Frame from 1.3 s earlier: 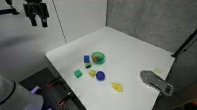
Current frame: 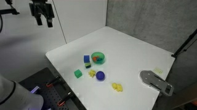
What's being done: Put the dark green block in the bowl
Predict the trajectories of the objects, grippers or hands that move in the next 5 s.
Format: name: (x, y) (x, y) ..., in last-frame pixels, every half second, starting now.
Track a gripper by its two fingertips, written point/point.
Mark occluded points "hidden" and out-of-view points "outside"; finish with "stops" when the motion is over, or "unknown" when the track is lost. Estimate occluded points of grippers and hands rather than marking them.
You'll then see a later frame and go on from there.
gripper: (50, 28)/(40, 26) (62, 30)/(54, 27) (75, 37)/(69, 33) (84, 47)/(80, 41) (86, 49)/(82, 43) (85, 50)/(81, 44) (82, 55)/(78, 50) (81, 60)/(76, 55) (81, 61)/(76, 56) (81, 67)/(76, 62) (81, 71)/(76, 66)

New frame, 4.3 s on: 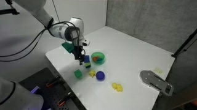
dark green block: (78, 74) (78, 74) (78, 74) (78, 74) (78, 72) (79, 66) (80, 59) (84, 56) (91, 54) (94, 54) (97, 55)
gripper: (81, 65)/(76, 60) (81, 69)/(76, 64) (81, 73)/(76, 68) (79, 76)/(76, 73) (79, 74)/(77, 71) (80, 65)/(78, 63) (80, 61)/(78, 58) (84, 58)/(82, 55) (91, 56)/(89, 53) (96, 56)/(94, 53) (97, 57)/(95, 54)

